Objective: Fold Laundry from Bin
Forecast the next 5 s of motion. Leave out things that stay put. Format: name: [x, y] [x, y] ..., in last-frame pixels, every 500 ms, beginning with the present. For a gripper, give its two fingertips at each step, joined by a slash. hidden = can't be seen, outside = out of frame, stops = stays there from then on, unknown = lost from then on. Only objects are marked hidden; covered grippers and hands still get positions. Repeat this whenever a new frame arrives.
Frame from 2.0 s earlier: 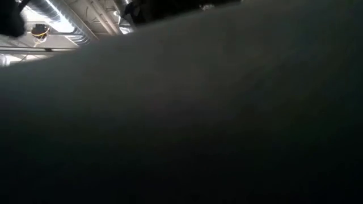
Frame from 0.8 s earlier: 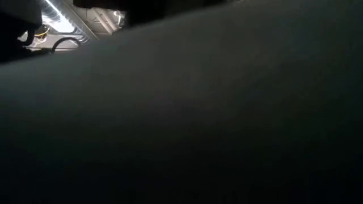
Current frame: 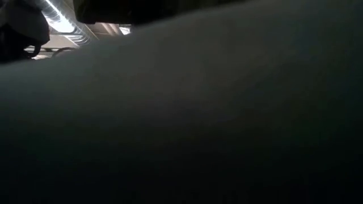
left gripper: [60, 136]/[65, 136] [57, 130]/[62, 130] [59, 132]/[66, 132] [61, 134]/[70, 134] [62, 136]/[74, 136] [62, 127]/[68, 127] [52, 129]/[58, 129] [42, 130]/[48, 130] [30, 130]/[35, 130] [11, 129]/[18, 129] [15, 132]/[24, 132]

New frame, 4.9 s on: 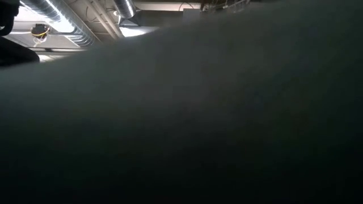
left gripper: [11, 133]/[20, 133] [29, 126]/[43, 126] [46, 118]/[66, 118] [82, 105]/[105, 105] outside outside outside outside outside outside outside

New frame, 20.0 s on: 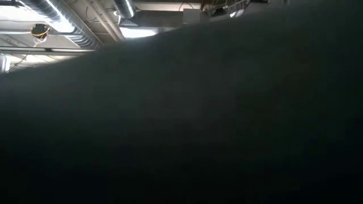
grey garment: [190, 118] [192, 124] [192, 124] [196, 132] [216, 136] [245, 99] [273, 79] [286, 74] [290, 75] [291, 77] [292, 80]
right gripper: outside outside outside [111, 142]/[136, 136] [86, 172]/[108, 164] outside outside outside [234, 31]/[242, 28] [229, 45]/[237, 42] [226, 57]/[233, 53]

